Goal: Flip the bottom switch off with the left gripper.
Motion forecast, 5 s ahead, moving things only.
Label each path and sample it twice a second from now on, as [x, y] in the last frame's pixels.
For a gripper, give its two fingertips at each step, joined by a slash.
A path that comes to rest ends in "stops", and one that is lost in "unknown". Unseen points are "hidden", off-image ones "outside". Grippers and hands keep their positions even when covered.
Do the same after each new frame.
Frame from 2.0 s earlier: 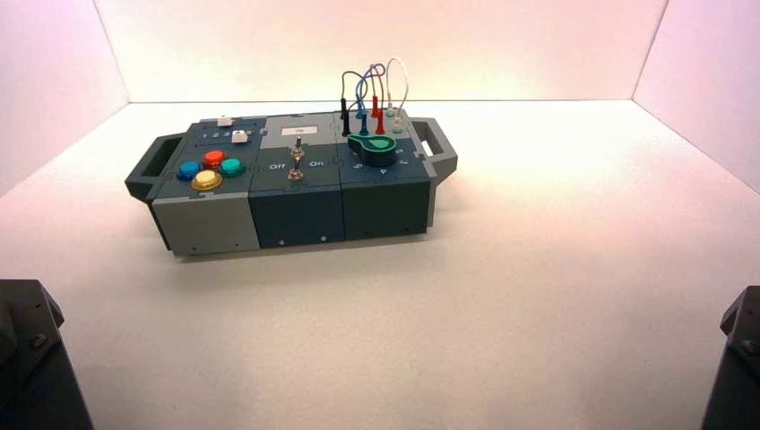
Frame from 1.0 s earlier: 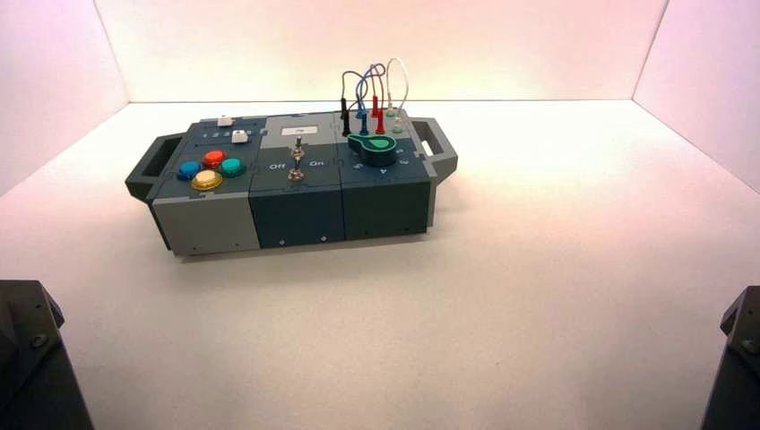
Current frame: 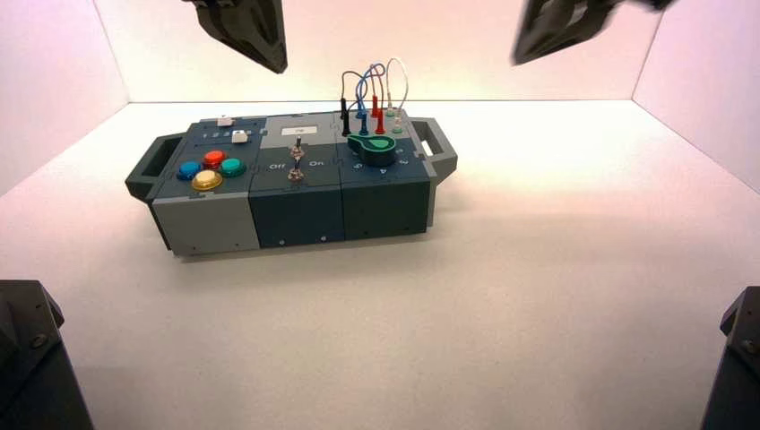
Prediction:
left gripper: [279, 72]/[285, 69] [283, 84]/[289, 82] [284, 92]/[290, 90] [286, 98]/[292, 95] [299, 128]/[304, 126] [305, 152]/[310, 150] [311, 162]/[318, 160] [316, 164]/[323, 163] [310, 165]/[316, 163] [307, 165]/[314, 163] [314, 164]/[321, 162]
right gripper: [513, 62]/[518, 64] [452, 107]/[457, 108] [425, 135]/[430, 136] [425, 148]/[430, 148] stops

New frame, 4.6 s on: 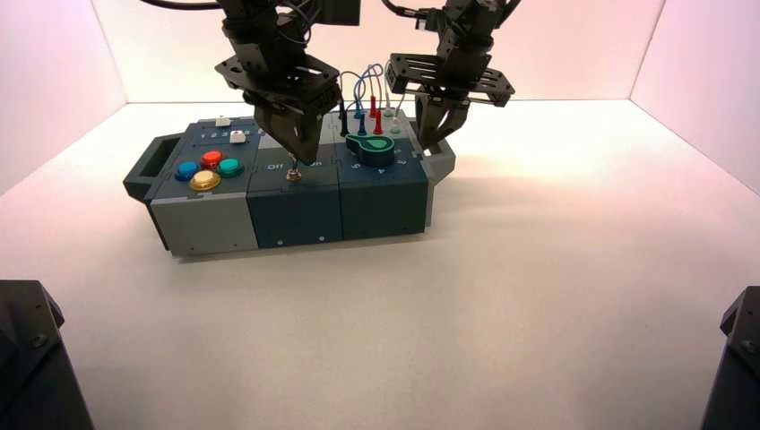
left gripper: [306, 165]/[313, 163] [316, 164]/[323, 162] [325, 163]/[332, 161] [328, 163]/[335, 161] [311, 166]/[317, 164] [301, 168]/[308, 165] [297, 172]/[304, 170] [316, 163]/[323, 162] [311, 170]/[317, 167] [307, 167]/[313, 166] [304, 165]/[310, 164]

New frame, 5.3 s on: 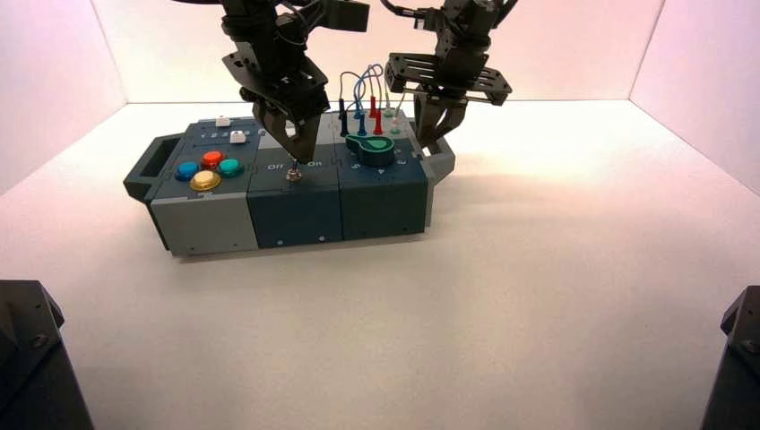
left gripper: [303, 164]/[309, 163] [309, 177]/[316, 176] [315, 181]/[322, 180] [318, 170]/[324, 168] [316, 167]/[322, 166] [310, 170]/[317, 169] [298, 176]/[305, 175] [308, 170]/[315, 169] [309, 166]/[316, 165] [304, 165]/[311, 164] [302, 164]/[309, 163]

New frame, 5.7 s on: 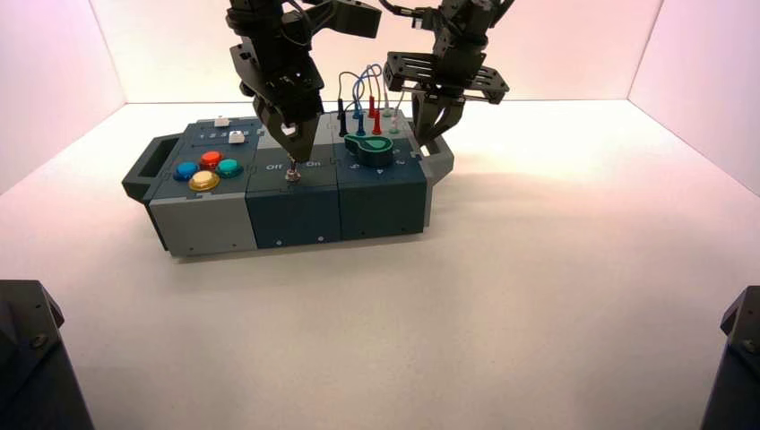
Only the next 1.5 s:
left gripper: [299, 163]/[306, 162] [294, 164]/[302, 163] [292, 165]/[299, 164] [304, 77]/[311, 76]

